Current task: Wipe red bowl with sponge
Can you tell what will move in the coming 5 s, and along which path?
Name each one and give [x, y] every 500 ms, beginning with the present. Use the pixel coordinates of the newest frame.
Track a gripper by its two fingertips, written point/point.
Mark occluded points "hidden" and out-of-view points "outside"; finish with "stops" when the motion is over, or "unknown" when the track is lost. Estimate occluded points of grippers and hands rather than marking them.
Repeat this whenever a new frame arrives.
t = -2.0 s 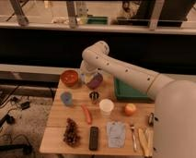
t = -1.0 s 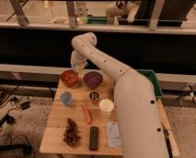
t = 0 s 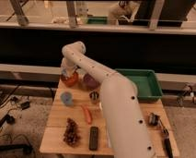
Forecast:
blue sponge: [68, 72] [71, 73] [72, 73] [71, 72] [68, 73] [66, 73] [65, 73] [66, 75] [68, 77] [71, 74] [70, 71]
robot's right gripper: [65, 73]/[63, 70] [66, 73]/[64, 71] [68, 74]/[66, 72] [68, 73]/[66, 71] [66, 73]/[64, 71] [62, 73]/[60, 71] [62, 74]/[60, 72] [61, 76]/[59, 74] [65, 78]/[63, 76] [69, 75]/[67, 73] [68, 72]/[66, 70]

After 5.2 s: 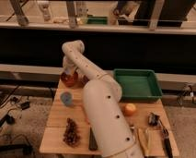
blue sponge: [70, 70] [66, 71] [65, 73] [67, 75] [71, 74] [71, 72] [67, 71] [66, 72] [68, 74] [70, 73] [69, 72]
robot's right gripper: [67, 71]/[65, 69] [62, 73]/[60, 71] [62, 73]/[60, 71] [63, 76]/[61, 74] [69, 75]/[67, 73] [69, 73]/[67, 71] [64, 72]/[62, 70] [62, 73]/[60, 71] [65, 75]/[63, 73] [67, 74]/[65, 72] [64, 72]/[62, 70]

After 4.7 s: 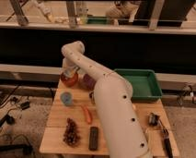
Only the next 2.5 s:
blue sponge: [70, 73] [68, 72] [68, 72] [68, 72] [70, 76] [71, 78]
robot's right gripper: [66, 73]/[64, 71] [65, 72]/[63, 70] [68, 75]/[60, 67] [70, 77]/[58, 65] stops

